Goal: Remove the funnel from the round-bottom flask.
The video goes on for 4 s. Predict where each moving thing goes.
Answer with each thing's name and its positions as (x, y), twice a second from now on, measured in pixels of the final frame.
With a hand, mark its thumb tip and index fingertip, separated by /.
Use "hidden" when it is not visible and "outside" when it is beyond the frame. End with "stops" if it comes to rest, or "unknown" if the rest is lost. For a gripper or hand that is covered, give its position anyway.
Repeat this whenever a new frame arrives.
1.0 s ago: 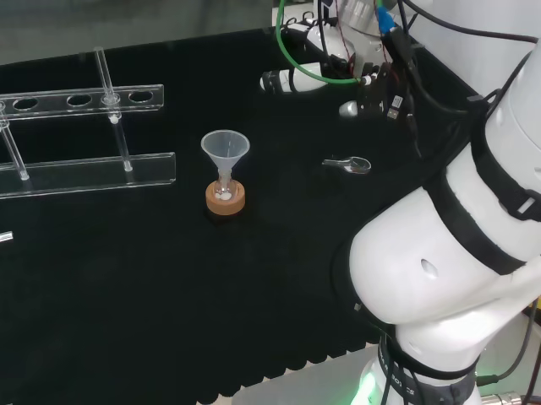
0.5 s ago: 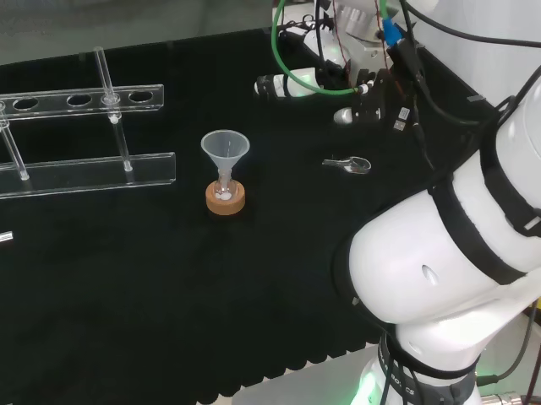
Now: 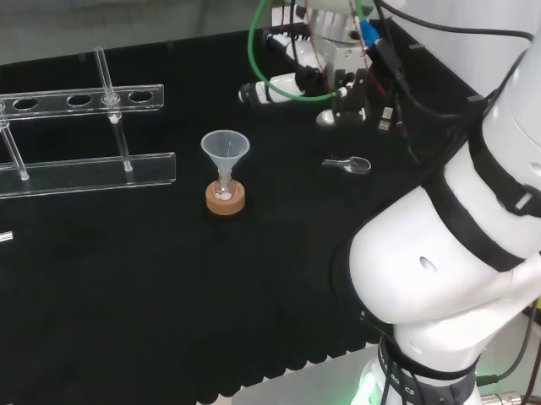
translucent plastic funnel: (225, 154) (225, 154) (225, 154) (225, 154) (225, 154) (225, 154) (225, 154) (224, 142) (223, 95)
white and black robot hand: (319, 120)/(241, 95) (292, 141)/(218, 126) (273, 153)/(200, 140) (250, 171)/(183, 162) (246, 172)/(184, 164) (245, 173)/(191, 164) (247, 175)/(207, 170) (250, 172)/(212, 164) (258, 130)/(211, 117)

